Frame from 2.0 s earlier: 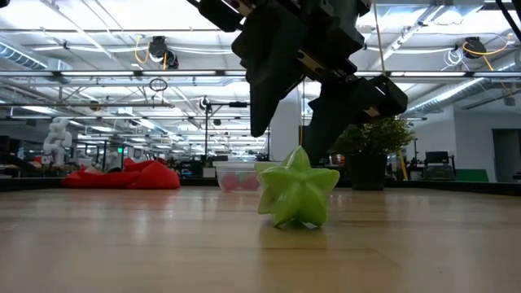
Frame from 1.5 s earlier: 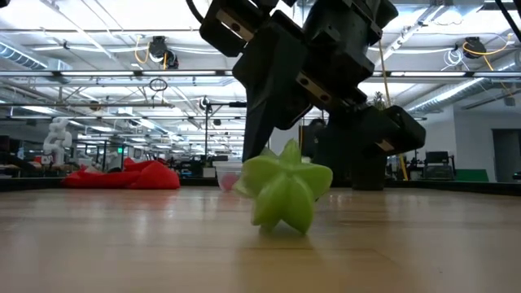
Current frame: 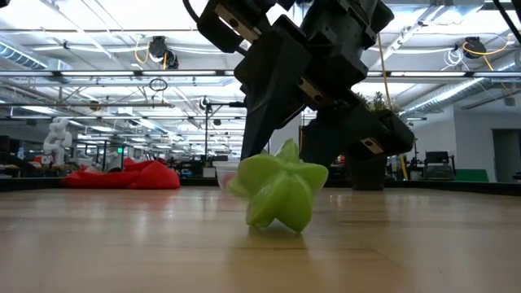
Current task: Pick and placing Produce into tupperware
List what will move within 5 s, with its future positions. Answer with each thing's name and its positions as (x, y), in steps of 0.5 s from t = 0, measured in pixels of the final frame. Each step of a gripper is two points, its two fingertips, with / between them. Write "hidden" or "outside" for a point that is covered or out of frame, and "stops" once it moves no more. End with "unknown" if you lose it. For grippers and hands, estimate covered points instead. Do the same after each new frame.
green star fruit: (278, 186) (327, 186) (349, 184) (359, 184) (370, 183) (384, 183) (386, 183) (383, 183) (373, 183) (366, 183) (368, 183)
robot's right gripper: (266, 170)/(303, 194) (312, 169)/(341, 183) (342, 182)/(366, 188) (354, 181)/(376, 184) (361, 177)/(383, 180) (378, 188)/(399, 190) (375, 188)/(396, 191) (370, 184)/(391, 188) (358, 177)/(379, 183) (350, 174)/(372, 182) (353, 174)/(381, 183)

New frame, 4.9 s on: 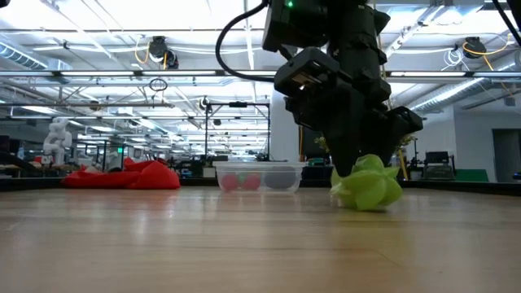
green star fruit: (366, 183) (374, 183) (380, 184) (386, 184) (391, 185) (392, 185) (394, 182) (383, 180) (368, 176) (351, 174) (322, 120)
robot's right gripper: (353, 174)/(380, 183) (357, 174)/(387, 183) (364, 170)/(395, 180) (381, 182)/(411, 189) (371, 183)/(398, 192) (373, 183)/(398, 191) (377, 180)/(403, 189) (367, 179)/(394, 188) (345, 171)/(375, 185) (332, 171)/(362, 185) (300, 124)/(328, 143)

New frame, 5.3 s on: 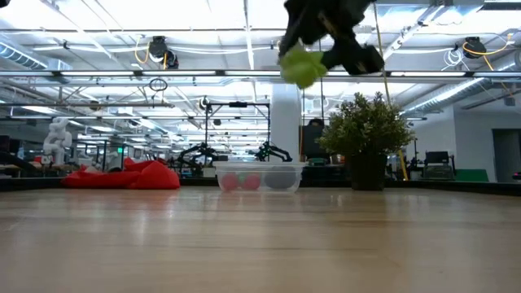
green star fruit: (302, 66) (276, 63) (258, 91) (242, 117) (238, 119) (239, 120) (247, 128) (256, 141) (255, 155) (263, 166) (268, 168)
robot's right gripper: (282, 59)/(304, 82) (261, 54)/(276, 73) (247, 79)/(260, 95) (232, 114)/(245, 129) (230, 108)/(242, 123) (231, 109)/(244, 123) (237, 117)/(250, 129) (246, 129)/(261, 139) (242, 154)/(257, 163) (256, 163)/(272, 170) (257, 164)/(273, 171)

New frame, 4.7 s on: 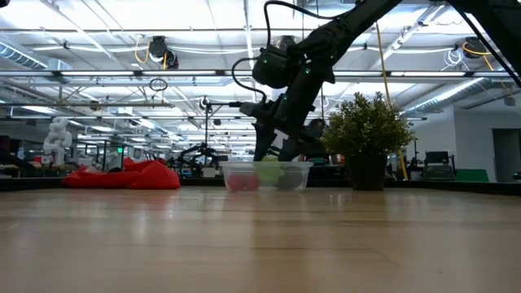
green star fruit: (269, 169) (266, 168) (263, 166) (261, 165) (256, 162) (253, 163) (266, 171) (279, 179) stops
robot's right gripper: (257, 164)/(274, 171) (251, 160)/(267, 168) (250, 159)/(266, 167) (249, 158)/(264, 167) (243, 153)/(258, 163) (242, 152)/(258, 163) (242, 151)/(259, 164) (235, 142)/(250, 157) (217, 77)/(230, 99) outside/(221, 20) outside

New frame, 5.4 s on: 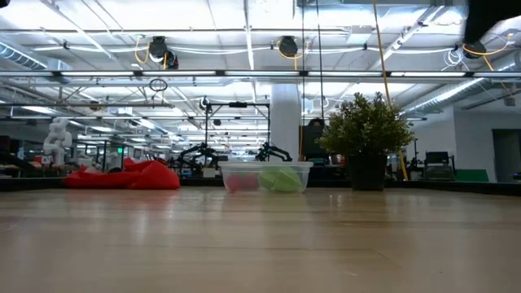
robot's right gripper: outside/(475, 24) outside outside outside outside outside outside outside outside outside outside

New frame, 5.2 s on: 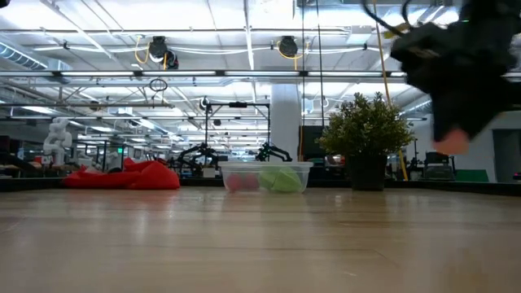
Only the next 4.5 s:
small peach-colored fruit: (451, 141) (298, 114) (267, 134) (261, 142) (264, 144) (264, 147) (264, 153) (264, 157) stops
robot's right gripper: (448, 138)/(462, 144) (294, 112)/(303, 119) (250, 135)/(259, 140) (258, 143)/(266, 147) (258, 143)/(266, 147) (260, 146)/(269, 150) (267, 161)/(277, 165) (258, 156)/(267, 162) (262, 159)/(271, 164) (261, 158)/(270, 164)

